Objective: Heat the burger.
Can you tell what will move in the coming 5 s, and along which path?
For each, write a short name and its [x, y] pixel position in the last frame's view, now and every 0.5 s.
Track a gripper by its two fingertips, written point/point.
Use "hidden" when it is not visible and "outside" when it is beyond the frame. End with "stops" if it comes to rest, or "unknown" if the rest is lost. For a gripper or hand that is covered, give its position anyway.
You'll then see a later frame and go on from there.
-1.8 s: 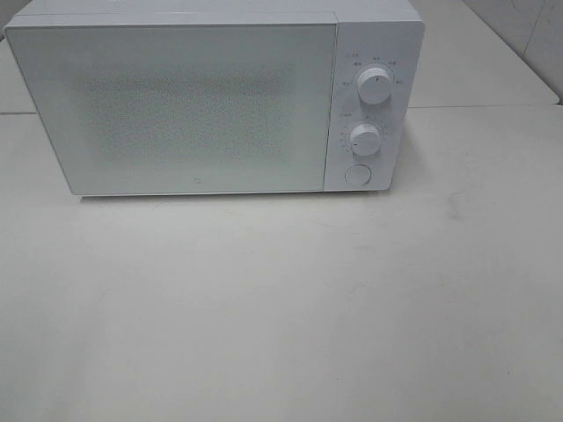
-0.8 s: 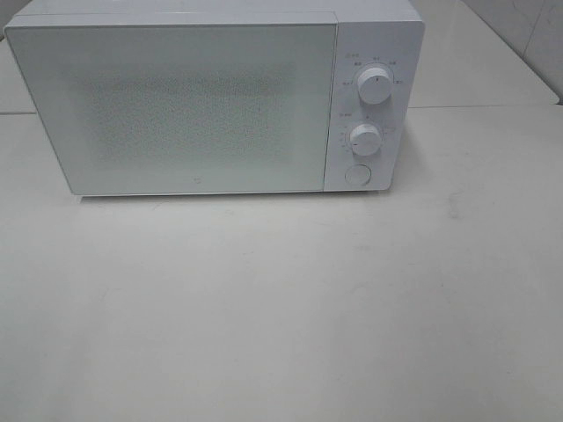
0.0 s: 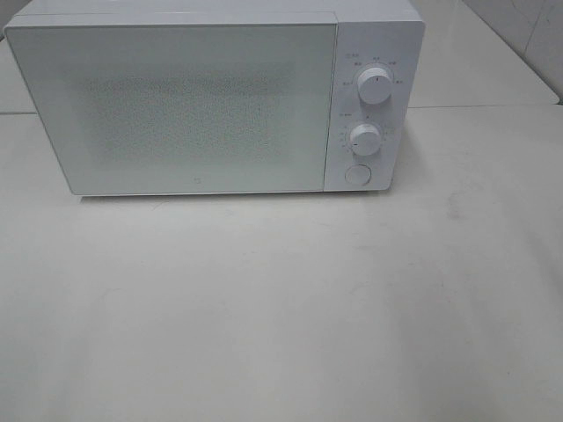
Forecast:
right gripper: outside outside outside [410, 177]/[415, 171] [382, 176]/[388, 171] [397, 158]/[402, 153] [410, 185]/[409, 178] [383, 186]/[382, 180] [364, 184]/[363, 178] [358, 179]/[357, 173] [356, 179]/[356, 173]

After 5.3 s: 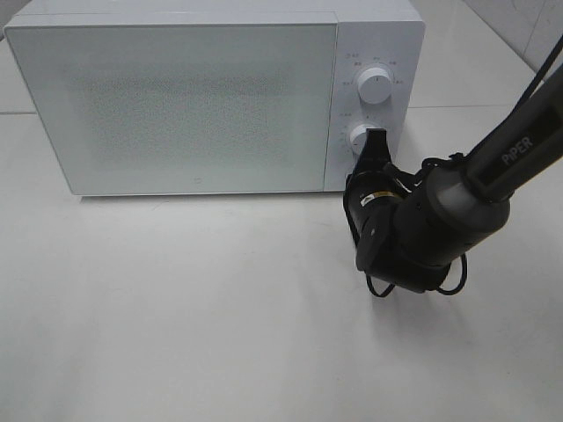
white microwave door: [181, 109] [181, 109] [181, 109] [157, 138] [133, 167] [114, 191] [110, 193] stops
right gripper: [356, 179]/[356, 173] [356, 178]/[356, 171] [355, 177]/[355, 171] [355, 177]/[355, 172] [355, 178]/[355, 172] [356, 180]/[355, 174] [361, 190]/[359, 184] [336, 219]/[333, 215] [343, 279]/[338, 274] [366, 301]/[359, 295] [394, 270]/[387, 263]

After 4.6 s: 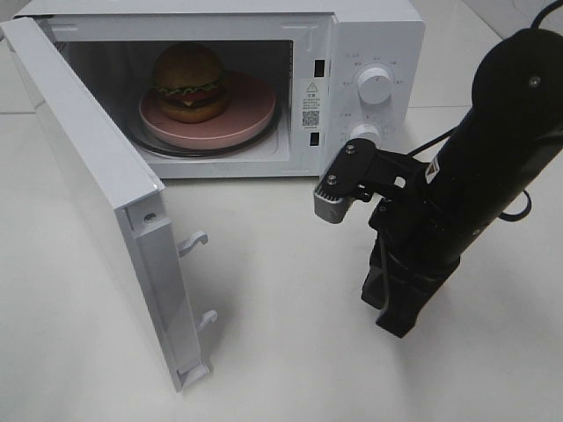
right gripper: [371, 303]/[363, 297] [400, 261]/[393, 254] [415, 229]/[412, 217] [376, 230]/[382, 202] [322, 200]/[328, 168] [274, 177]/[280, 144] [242, 168]/[247, 135] [216, 164]/[222, 130] [202, 161]/[208, 129] [200, 155]/[205, 134] [202, 148]/[204, 139]

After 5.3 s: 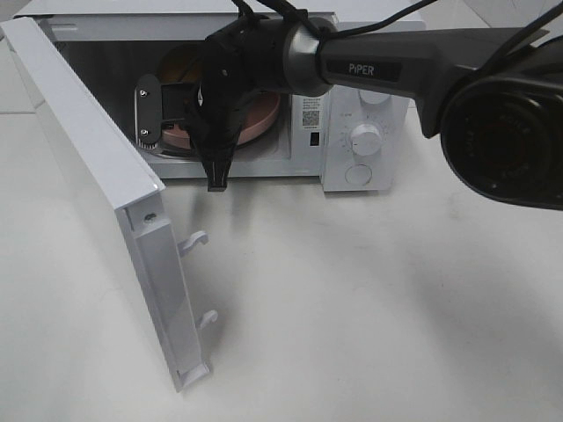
pink plate: [211, 109] [205, 111] [205, 115] [209, 122] [213, 128] [253, 147] [298, 168] [356, 190] [432, 213] [523, 207] [561, 204]
burger: [193, 83] [182, 84] [178, 89] [179, 97] [180, 105] [221, 119] [269, 134] [325, 149] [391, 164] [484, 155] [552, 149]
right gripper: [206, 145]/[208, 136] [216, 147]/[218, 139] [228, 153]/[230, 145] [241, 161]/[243, 153] [254, 170]/[256, 162] [294, 201]/[293, 190] [337, 235]/[333, 220] [391, 270]/[385, 251] [462, 305]/[454, 283] [530, 294]/[529, 269] outside

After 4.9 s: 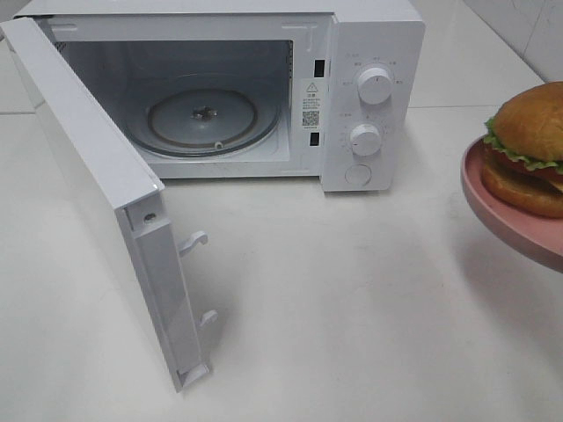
pink plate: [561, 204] hidden hidden hidden hidden [561, 308] stops
right gripper: outside outside outside outside outside [547, 329]/[552, 316] [519, 316]/[542, 297] [538, 331]/[547, 297] outside outside outside

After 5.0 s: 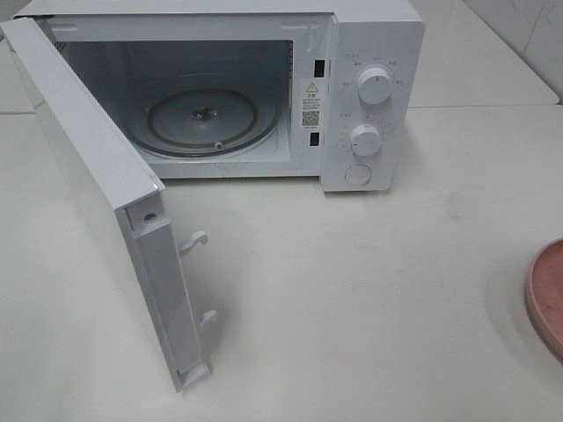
white microwave door: [109, 193] [109, 193] [109, 193] [109, 193] [109, 193] [109, 193] [109, 193] [109, 193] [109, 193] [133, 168] [163, 137]
left gripper: outside outside outside outside outside outside outside outside [0, 134]/[1, 139] [58, 121]/[60, 125] [130, 104]/[135, 109]

